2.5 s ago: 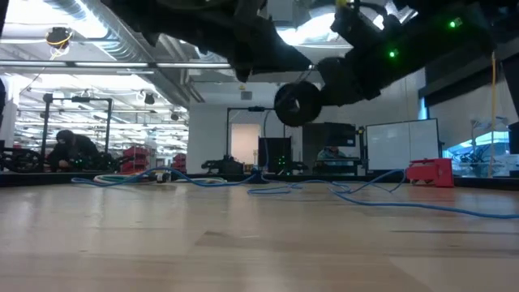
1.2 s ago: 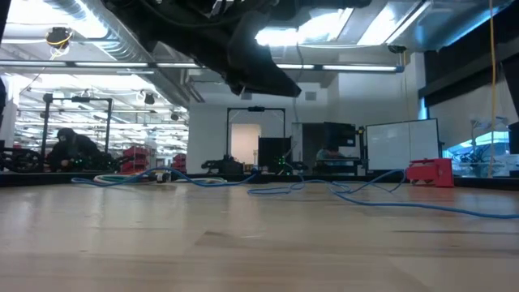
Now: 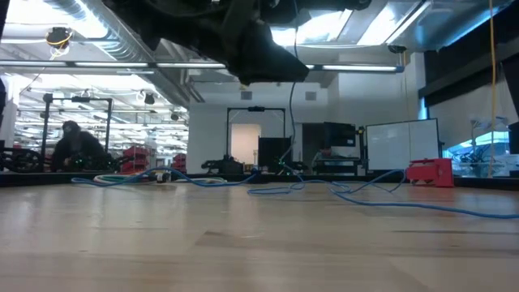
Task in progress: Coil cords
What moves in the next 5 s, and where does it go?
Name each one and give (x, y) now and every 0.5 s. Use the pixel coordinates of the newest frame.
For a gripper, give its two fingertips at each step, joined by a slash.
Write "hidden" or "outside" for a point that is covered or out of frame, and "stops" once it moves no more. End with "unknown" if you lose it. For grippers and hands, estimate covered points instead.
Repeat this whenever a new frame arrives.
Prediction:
black spool: (284, 5) (284, 5) (284, 4) (303, 18) (318, 83) (302, 100) (281, 82) (272, 32) (282, 0) hidden (315, 0)
blue cord: (323, 182) (321, 181) (320, 181) (318, 181) (321, 182) (322, 182) (319, 182) (313, 180) stops
robot's left gripper: (304, 78)/(306, 75) (296, 94)/(296, 94) (281, 113)/(281, 113) (263, 114)/(263, 114) (257, 108)/(257, 108) (282, 69)/(283, 69) (304, 62)/(305, 62) (305, 59)/(306, 58) (306, 58)/(306, 58) (304, 64)/(304, 64) (276, 92)/(276, 92)
robot's right gripper: (291, 5)/(292, 5) outside outside (320, 6)/(320, 6) (337, 83)/(337, 83) (318, 120)/(319, 120) (292, 77)/(292, 77) (287, 31)/(287, 31) outside outside outside

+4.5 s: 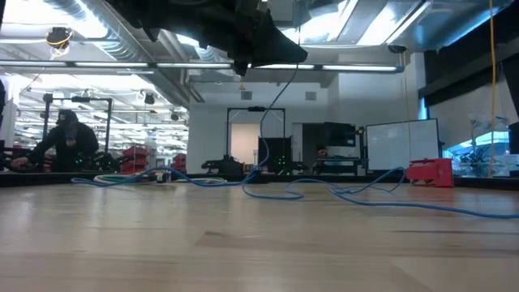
black spool: hidden (315, 0) (309, 37) (294, 84) (265, 63) (256, 22) hidden hidden hidden hidden hidden
blue cord: (315, 180) (311, 180) (310, 180) (310, 180) (311, 180) (313, 180) (319, 177) (324, 174) (317, 173) stops
robot's left gripper: (304, 64)/(304, 64) (276, 92)/(276, 92) (259, 62)/(259, 62) (267, 41)/(267, 41) (277, 29)/(277, 28) (277, 27)/(278, 26) (277, 25)/(278, 25) (274, 23)/(274, 23) (269, 41)/(269, 40) (267, 55)/(267, 55) (263, 66)/(263, 66)
robot's right gripper: outside outside (331, 32)/(331, 32) (308, 82)/(308, 82) (279, 63)/(280, 63) (271, 25)/(272, 25) outside outside outside outside outside

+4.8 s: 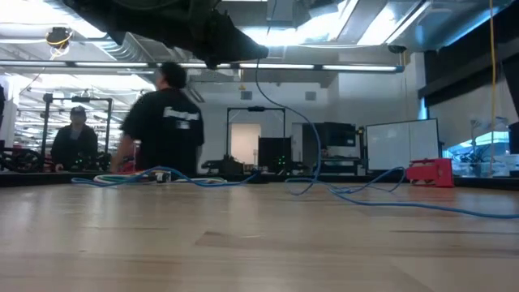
black spool: hidden hidden (272, 53) (258, 51) (249, 28) (249, 12) (251, 1) (253, 0) hidden hidden hidden
blue cord: (318, 172) (317, 177) (316, 182) (318, 183) (319, 184) (319, 184) (320, 183) (323, 181) stops
robot's left gripper: (266, 62)/(266, 62) (242, 72)/(242, 72) (234, 47)/(234, 46) (250, 17)/(250, 17) (265, 9)/(265, 9) outside (266, 5)/(266, 4) (263, 24)/(266, 17) (261, 37)/(264, 32) (263, 22)/(267, 16) (267, 6)/outside
robot's right gripper: outside (292, 1)/(292, 1) (287, 58)/(287, 58) (270, 57)/(271, 57) (263, 34)/(263, 34) (258, 1)/(258, 1) (257, 5)/(257, 5) outside outside outside outside

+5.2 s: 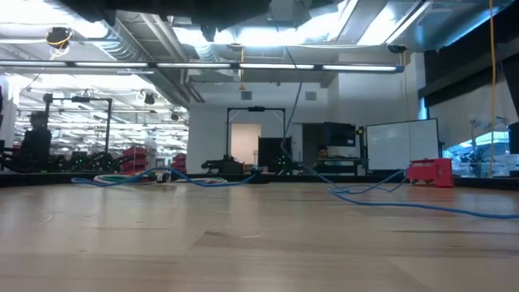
black spool: hidden hidden hidden hidden (292, 0) (278, 41) (261, 51) hidden hidden hidden hidden
robot's left gripper: (269, 6)/outside (275, 3)/(276, 0) (275, 12)/(275, 12) (269, 40)/(269, 40) (257, 45)/(257, 45) (247, 33)/(247, 33) (259, 14)/(260, 13) (270, 6)/(270, 5) (269, 13)/(270, 8) (268, 14)/(271, 5) outside
robot's right gripper: outside outside outside outside outside (295, 56)/(295, 56) (273, 61)/(273, 61) (265, 40)/(265, 40) (258, 5)/(258, 5) outside outside

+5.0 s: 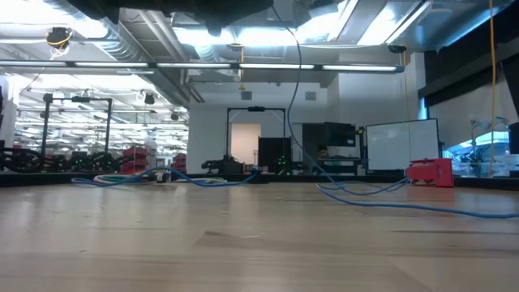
black spool: hidden hidden hidden hidden hidden hidden (271, 10) (256, 29) (247, 2) hidden hidden
blue cord: (332, 180) (331, 180) (329, 181) (323, 181) (302, 185) (290, 182) (288, 177) (291, 177) (292, 177) (295, 176) (304, 178)
robot's left gripper: outside (278, 3)/(278, 3) (278, 19)/(278, 19) (278, 21)/(278, 21) (274, 29)/(274, 29) (240, 23)/(240, 23) (236, 8)/(236, 8) outside outside outside (252, 13)/(252, 13)
robot's right gripper: outside outside outside outside outside outside (282, 39)/(283, 38) (261, 46)/(261, 46) (237, 10)/(238, 10) outside outside

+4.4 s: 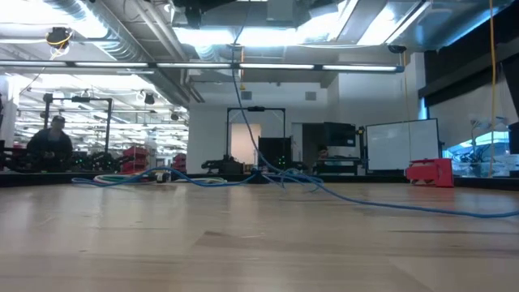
black spool: hidden hidden hidden hidden hidden hidden hidden hidden hidden (287, 65) (278, 78)
blue cord: (294, 176) (302, 177) (311, 179) (316, 179) (316, 179) (316, 179) (316, 180) (315, 179) (312, 177) (309, 175) (300, 176)
robot's left gripper: outside (252, 10)/(252, 9) (250, 40)/(252, 33) (267, 23)/(268, 9) (299, 16)/outside (295, 5)/outside (296, 11)/(296, 10) (251, 48)/(252, 48) (230, 49)/(230, 49) (237, 35)/(237, 34) (245, 34)/(245, 34)
robot's right gripper: outside outside outside outside outside outside outside outside (284, 16)/(284, 17) (299, 79)/(299, 78) (282, 96)/(282, 96)

